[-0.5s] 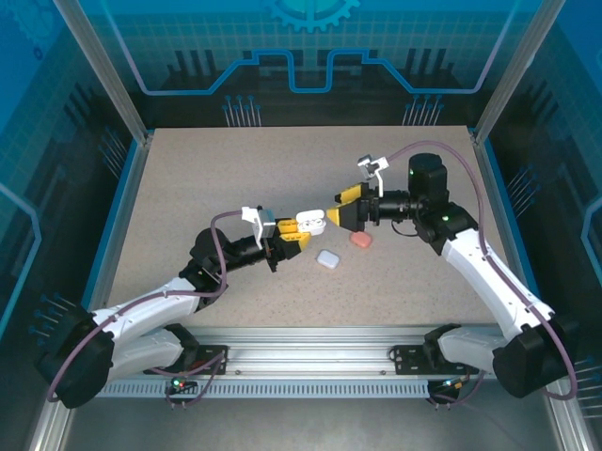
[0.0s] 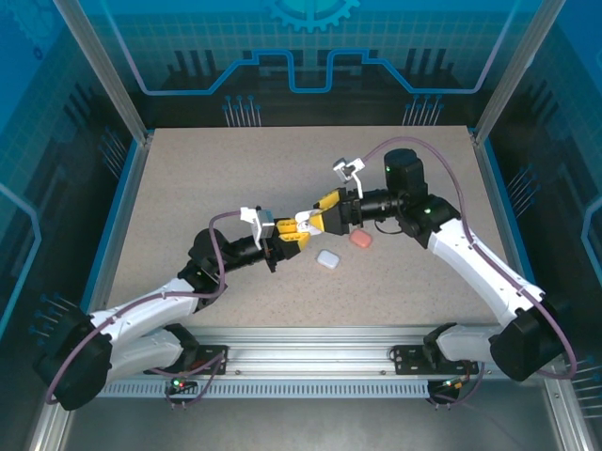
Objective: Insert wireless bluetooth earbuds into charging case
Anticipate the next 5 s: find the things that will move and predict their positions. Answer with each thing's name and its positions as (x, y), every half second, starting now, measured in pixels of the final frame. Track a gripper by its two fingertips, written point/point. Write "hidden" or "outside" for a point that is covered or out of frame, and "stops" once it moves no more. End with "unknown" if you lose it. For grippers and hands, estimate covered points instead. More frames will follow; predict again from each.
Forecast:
white earbud charging case: (309, 224) (309, 224) (309, 224) (309, 224) (309, 228) (309, 230) (309, 231) (309, 230) (309, 227) (300, 228) (300, 237)
robot's left gripper: (305, 225)/(308, 231) (305, 225)/(307, 231) (305, 226)/(308, 232) (304, 225)/(306, 231) (304, 226)/(307, 232) (304, 229)/(306, 236) (304, 230)/(306, 237) (301, 228)/(306, 239) (281, 221)/(292, 243) (263, 223)/(280, 246) (259, 223)/(278, 247)
robot's right gripper: (311, 217)/(315, 208) (309, 215)/(313, 206) (310, 217)/(319, 205) (308, 223)/(313, 215) (314, 224)/(321, 210) (318, 238)/(322, 218) (311, 240)/(312, 230) (313, 238)/(314, 232) (314, 231)/(317, 228) (300, 229)/(304, 228) (303, 241)/(307, 241)

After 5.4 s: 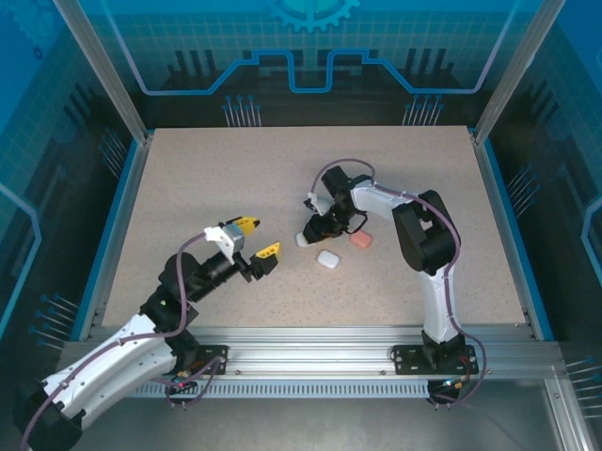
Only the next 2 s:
robot's left gripper: (257, 220)/(278, 242) (223, 211)/(258, 222) (182, 217)/(218, 213) (182, 224)/(216, 221) (199, 214)/(232, 217)
robot's right gripper: (308, 242)/(318, 240) (336, 227)/(351, 221) (395, 231)/(424, 228) (416, 236)/(448, 241) (399, 219)/(432, 217)

